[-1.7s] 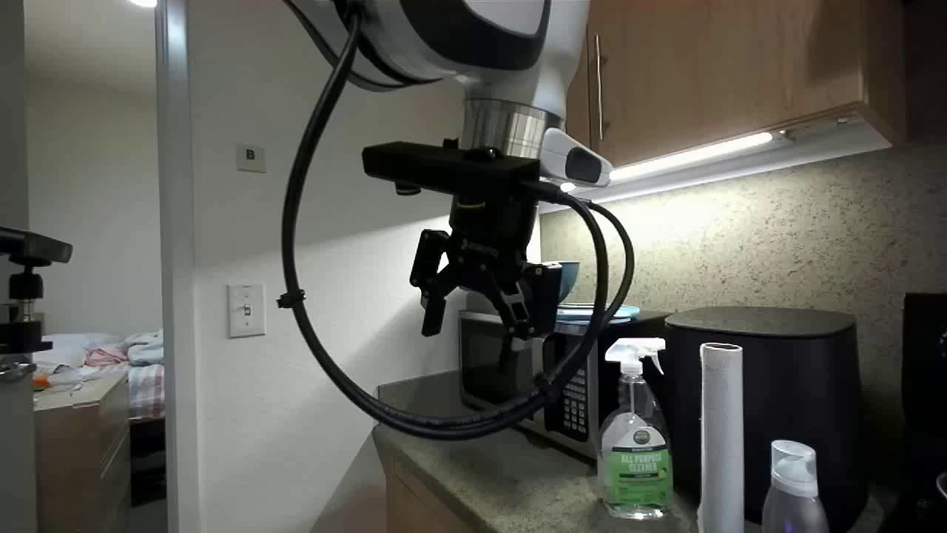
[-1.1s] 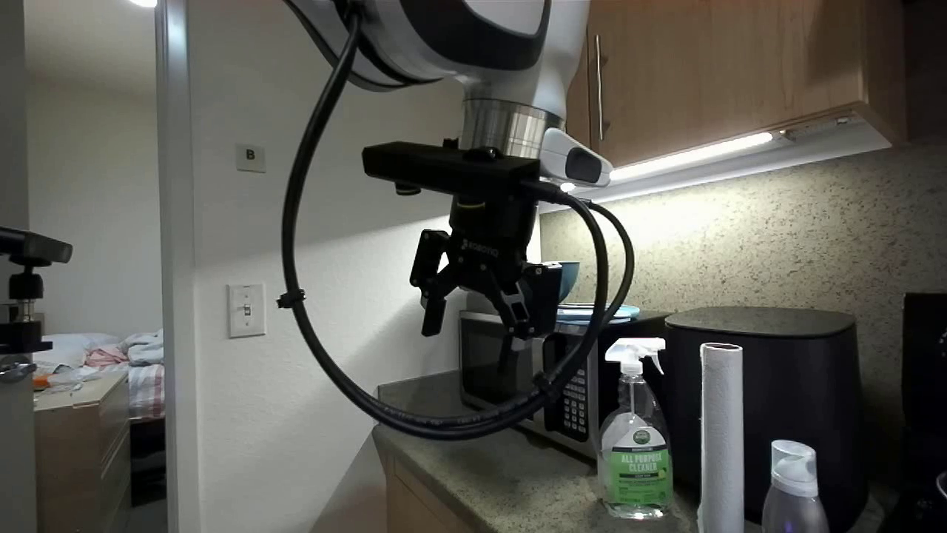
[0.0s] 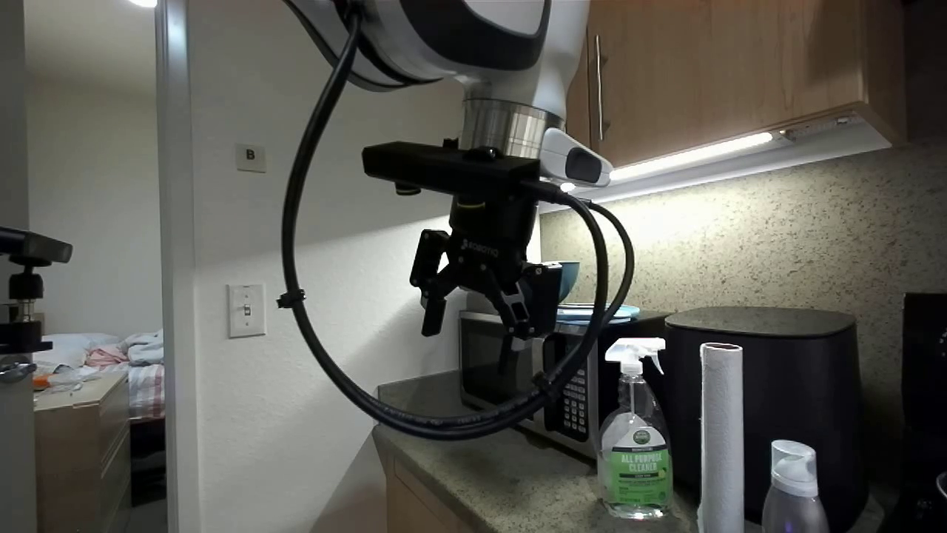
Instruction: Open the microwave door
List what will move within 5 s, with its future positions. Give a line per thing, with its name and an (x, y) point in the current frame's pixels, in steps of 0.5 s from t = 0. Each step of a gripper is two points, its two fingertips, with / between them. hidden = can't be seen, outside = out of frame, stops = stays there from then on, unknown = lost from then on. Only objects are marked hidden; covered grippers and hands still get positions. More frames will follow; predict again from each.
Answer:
gripper: (504, 372)/(435, 338) (469, 379)/(400, 349) (373, 403)/(301, 380) (365, 404)/(292, 384) (408, 392)/(346, 380) (420, 403)/(362, 394) (428, 384)/(377, 373) (436, 366)/(392, 354) (446, 357)/(403, 346) (476, 347)/(439, 338) (499, 354)/(463, 343)

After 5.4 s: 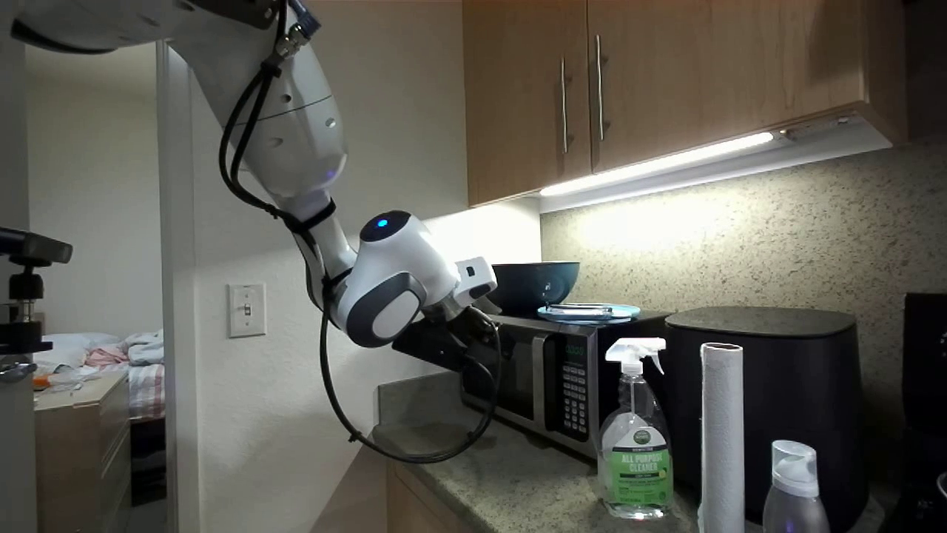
gripper: (506, 357)/(470, 346) (508, 343)/(474, 334) (509, 344)/(475, 335) (509, 344)/(475, 335) (506, 330)/(475, 320) (511, 339)/(482, 328) (519, 351)/(490, 338) (519, 349)/(491, 336) (532, 352)/(504, 339) (544, 356)/(516, 343) (544, 357)/(516, 343)

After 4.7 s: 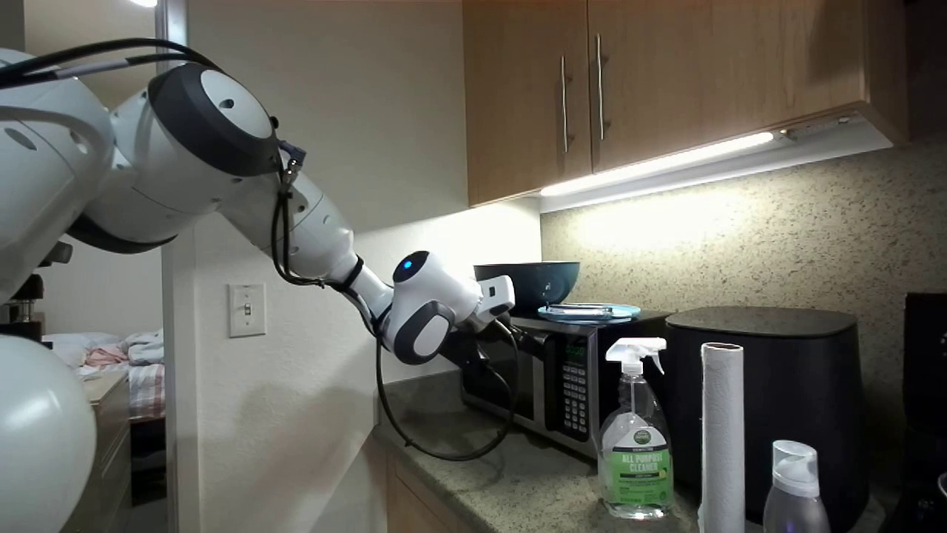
microwave door: (507, 372) (507, 372) (507, 372) (507, 372) (507, 372) (506, 374) (499, 378) (487, 380) (479, 382) stops
gripper: (542, 356)/(515, 343) (545, 358)/(518, 343) (545, 358)/(518, 344) (547, 357)/(525, 346) (551, 352)/(541, 347) (540, 353)/(540, 353) (525, 354)/(525, 354) (496, 357)/(496, 357) (478, 357)/(478, 357) stops

